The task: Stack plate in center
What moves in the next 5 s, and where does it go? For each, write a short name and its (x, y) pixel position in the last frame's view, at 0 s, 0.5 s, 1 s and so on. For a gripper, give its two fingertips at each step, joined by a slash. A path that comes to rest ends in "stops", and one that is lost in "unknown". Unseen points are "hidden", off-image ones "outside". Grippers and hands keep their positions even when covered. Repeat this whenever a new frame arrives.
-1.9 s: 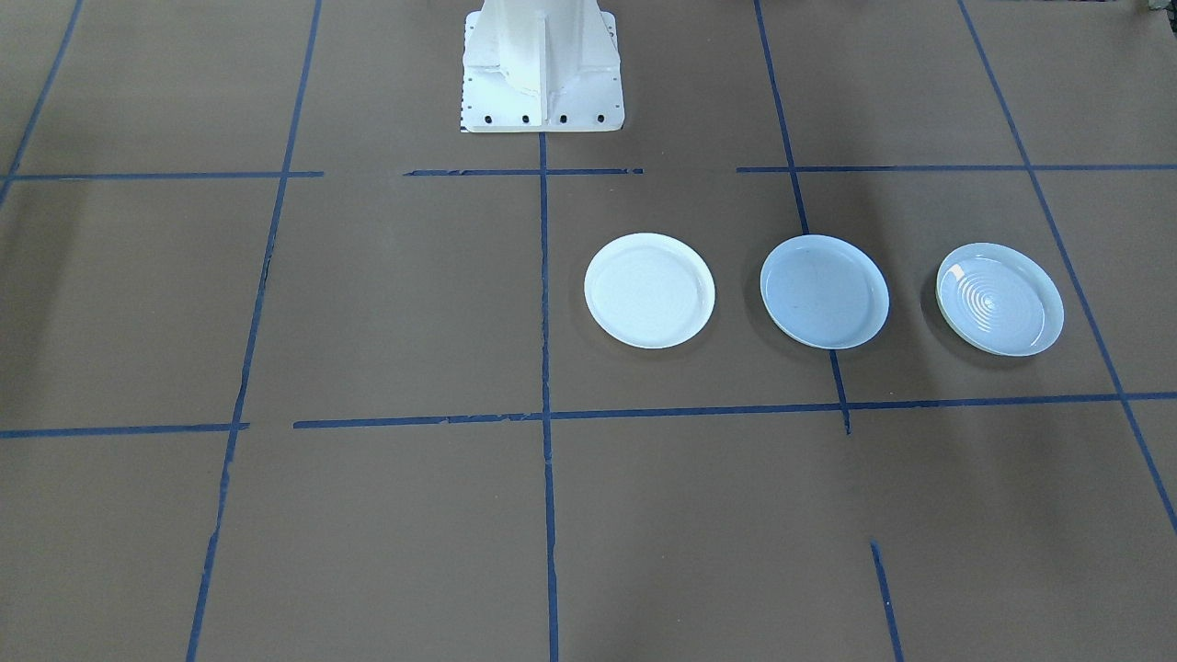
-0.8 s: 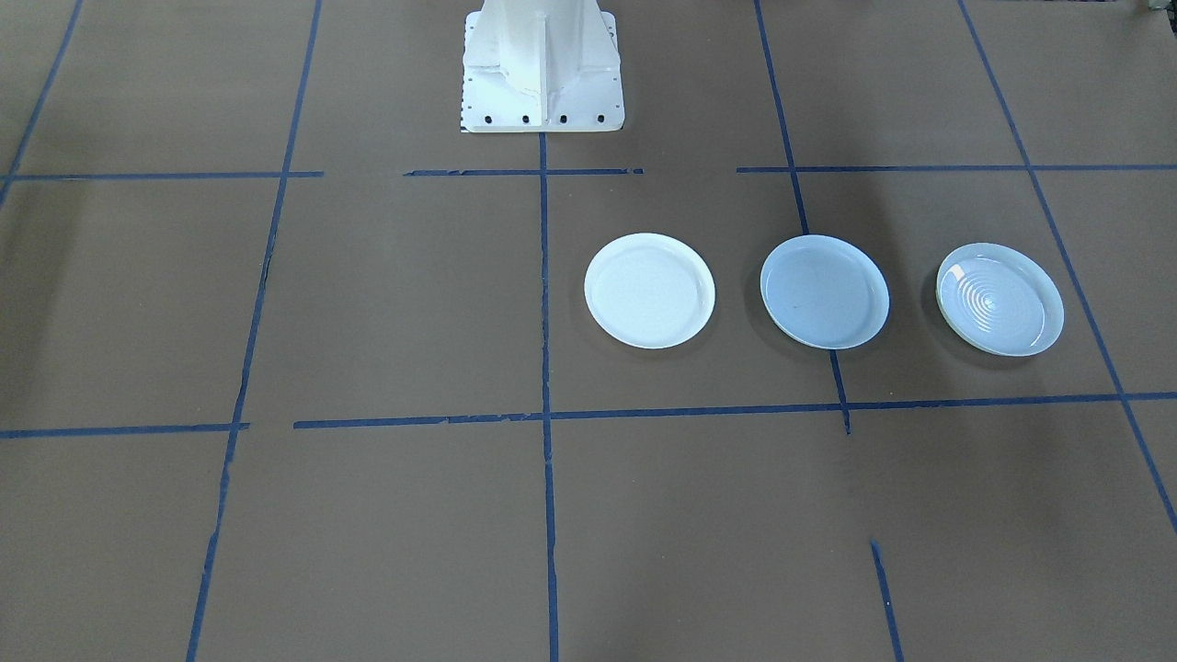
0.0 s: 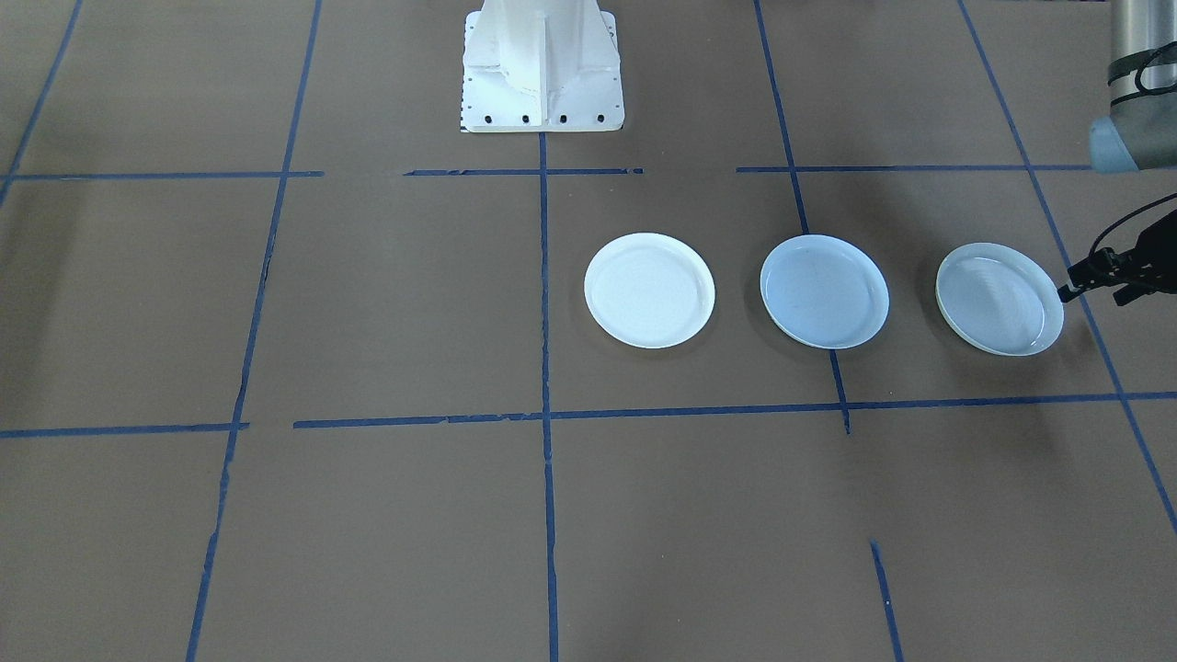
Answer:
light blue plate: (999, 300) (994, 295) (990, 291) (986, 287) (992, 287) (954, 291) (889, 298) (844, 298) (830, 292) stops
black robot gripper: (1061, 291)/(1065, 298) (1051, 287)/(1054, 295) (1042, 284)/(1044, 292) (1032, 281)/(1034, 289) (1041, 276)/(1044, 283) (1004, 274)/(1008, 281) (940, 274)/(943, 281) (890, 269)/(893, 278) (842, 266)/(846, 276) (771, 276)/(774, 285) (740, 276)/(744, 286)

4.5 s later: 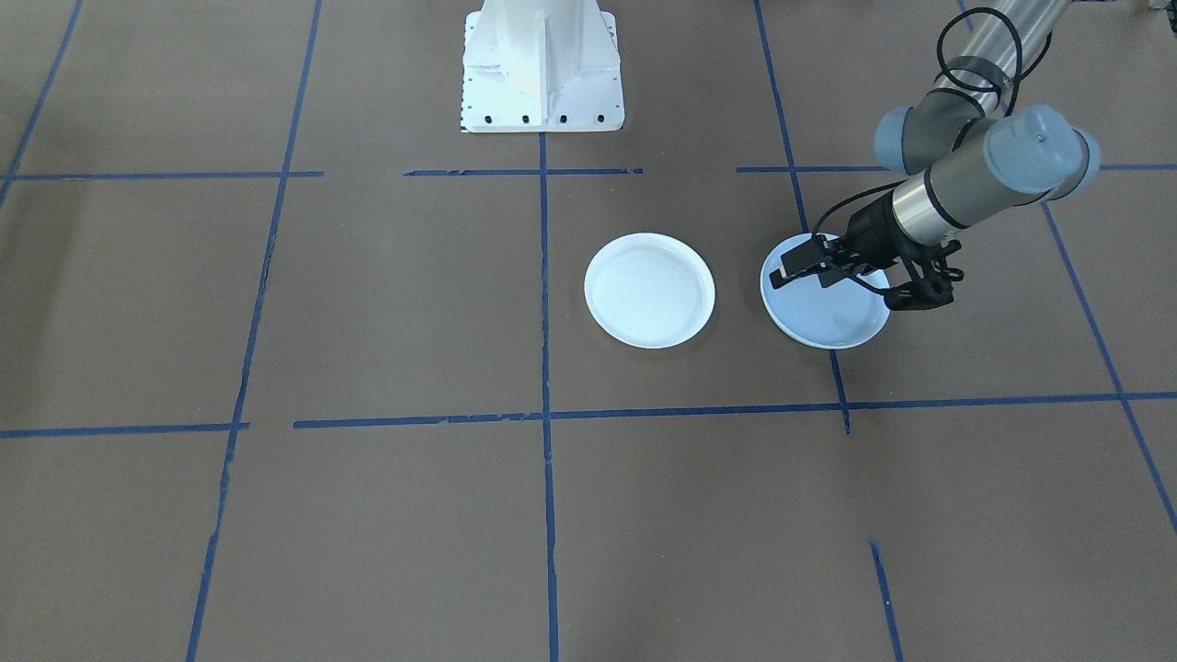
white plate: (649, 291) (649, 291) (649, 291) (649, 291) (673, 282) (696, 273) (719, 265) (808, 265) (830, 271) (834, 278) (829, 284)
black robot gripper: (771, 276)/(774, 285) (740, 276)/(744, 286) (709, 277)/(713, 286) (679, 278)/(682, 287) (712, 268)/(715, 276) (745, 258)/(747, 266) (778, 248)/(780, 256) (866, 253)/(867, 261) (886, 257)/(888, 265) (903, 261)/(905, 269) (923, 265)/(926, 274)

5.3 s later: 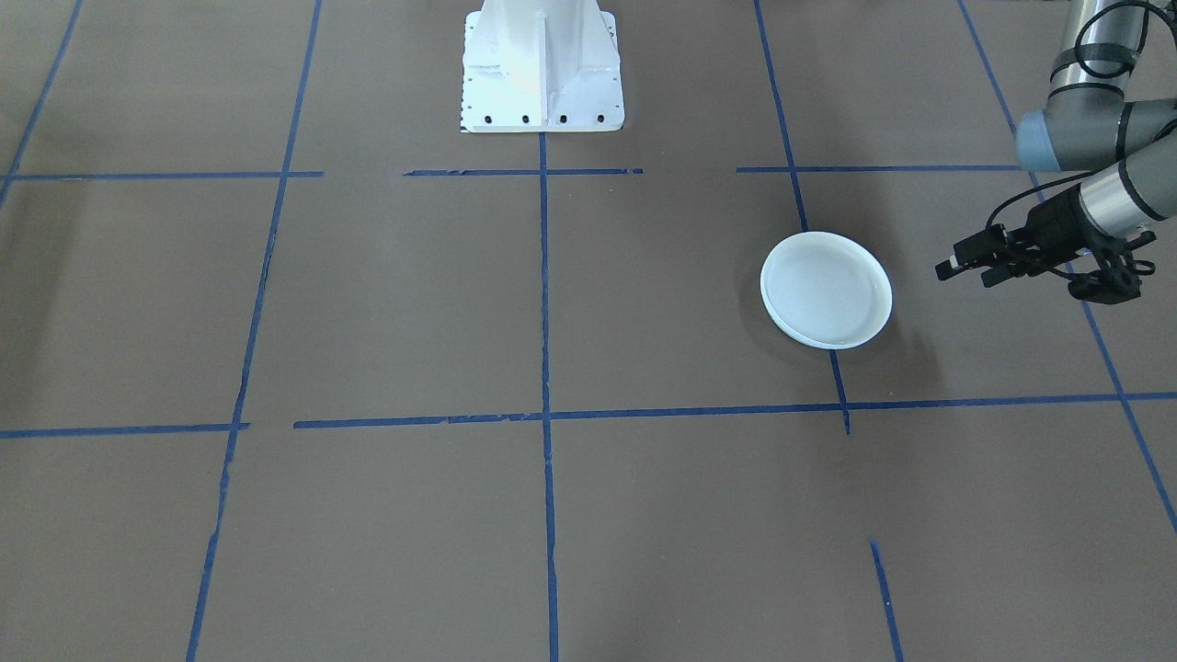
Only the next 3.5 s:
black robot gripper: (936, 267)/(940, 278) (1069, 272)/(1074, 283) (1153, 276)/(1159, 287) outside outside outside outside outside

